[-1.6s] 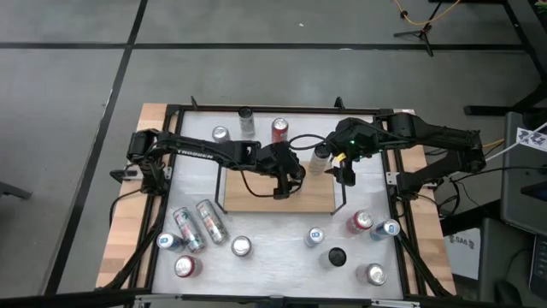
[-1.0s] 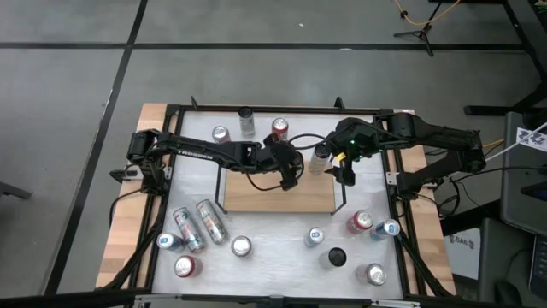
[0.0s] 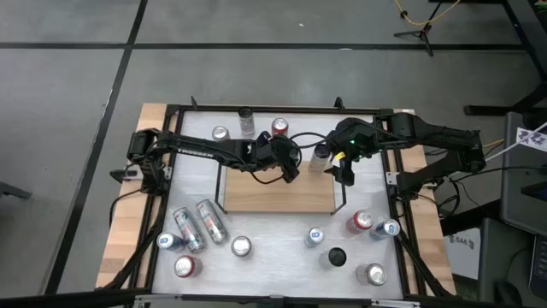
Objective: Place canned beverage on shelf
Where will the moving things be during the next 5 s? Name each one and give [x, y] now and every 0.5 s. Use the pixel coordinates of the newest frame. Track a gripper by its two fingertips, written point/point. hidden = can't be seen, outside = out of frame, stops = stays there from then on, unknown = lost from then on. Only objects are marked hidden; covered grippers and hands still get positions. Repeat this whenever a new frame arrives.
robot's left gripper: [288, 147]/[297, 158] [288, 148]/[297, 159] [287, 147]/[298, 160] [290, 145]/[302, 158] [293, 140]/[304, 153] [287, 125]/[295, 143] [265, 120]/[272, 139] stops
robot's right gripper: [325, 171]/[327, 149] [325, 171]/[327, 149] [325, 171]/[327, 149] [324, 171]/[327, 148] [320, 168]/[321, 145] [316, 167]/[315, 142] [312, 167]/[311, 144] [314, 162]/[315, 141] [319, 166]/[320, 146] [319, 163]/[320, 148] [323, 164]/[324, 150]

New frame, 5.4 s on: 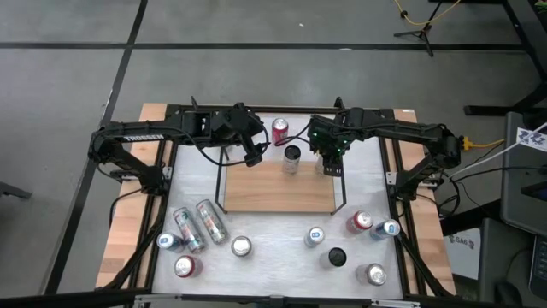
robot's right gripper: [326, 165]/[327, 150] [326, 166]/[327, 150] [319, 164]/[320, 148] [307, 159]/[309, 143] [304, 165]/[306, 149] [298, 162]/[299, 146] [292, 159]/[293, 143] [287, 156]/[288, 140] [285, 160]/[287, 144] [288, 163]/[290, 148] [288, 163]/[290, 147]

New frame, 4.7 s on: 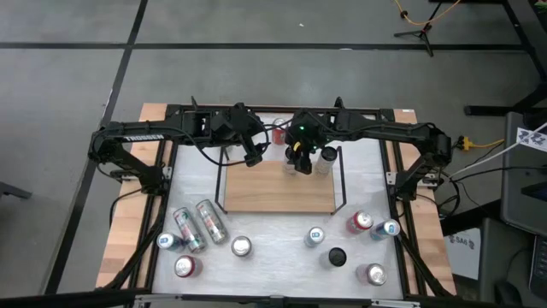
slim silver can with black lid: [291, 160] [292, 160] [295, 161] [301, 163] [305, 162] stops
robot's right gripper: [288, 163]/[290, 147] [289, 163]/[290, 148] [292, 164]/[293, 150] [302, 166]/[301, 152] [308, 166]/[305, 152] [309, 163]/[306, 148] [309, 164]/[306, 150] [309, 166]/[306, 151] [309, 165]/[306, 150] stops

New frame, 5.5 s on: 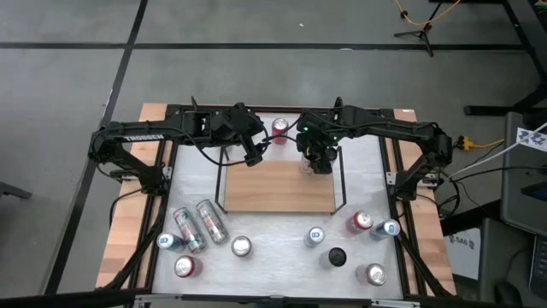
robot's left gripper: [264, 124]/[270, 142] [264, 123]/[270, 142] [262, 119]/[268, 136] [235, 112]/[242, 128] [214, 103]/[221, 119] [214, 103]/[222, 119] [216, 108]/[225, 123] [213, 117]/[223, 130] [210, 125]/[220, 138] [216, 123]/[227, 136] [216, 123]/[228, 135]
robot's right gripper: [309, 166]/[306, 146] [307, 159]/[305, 138] [317, 152]/[315, 130] [320, 146]/[319, 125] [308, 141]/[309, 121] stops

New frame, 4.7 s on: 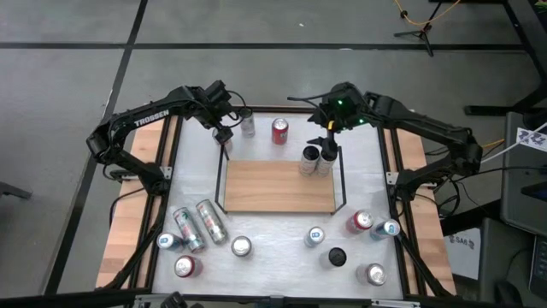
silver can with red lettering: [223, 139] [223, 139] [224, 140] [224, 141] [225, 141] [224, 141] [224, 140] [225, 139] [227, 132] [231, 123] [237, 129]
robot's left gripper: [217, 123]/[227, 136] [215, 126]/[227, 138] [220, 129]/[231, 141] [220, 129]/[231, 140] [216, 132]/[229, 140] [215, 131]/[229, 138] [215, 132]/[230, 139] [216, 134]/[230, 140] [219, 131]/[232, 134] [221, 116]/[235, 118] [233, 127]/[247, 128]

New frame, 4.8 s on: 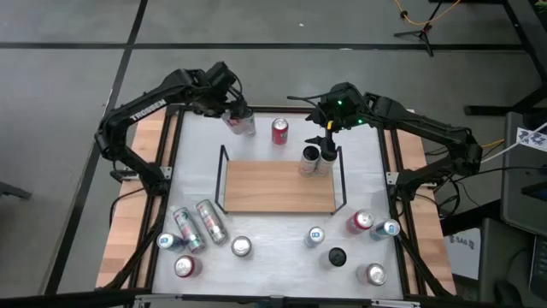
silver can with red lettering: [233, 121] [243, 141] [252, 157] [256, 164] [257, 166] stops
robot's left gripper: [227, 118]/[241, 119] [236, 139]/[251, 140] [244, 154]/[260, 156] [249, 160]/[265, 163] [248, 162]/[265, 167] [248, 163]/[265, 168] [248, 162]/[266, 167] [249, 164]/[265, 169] stops

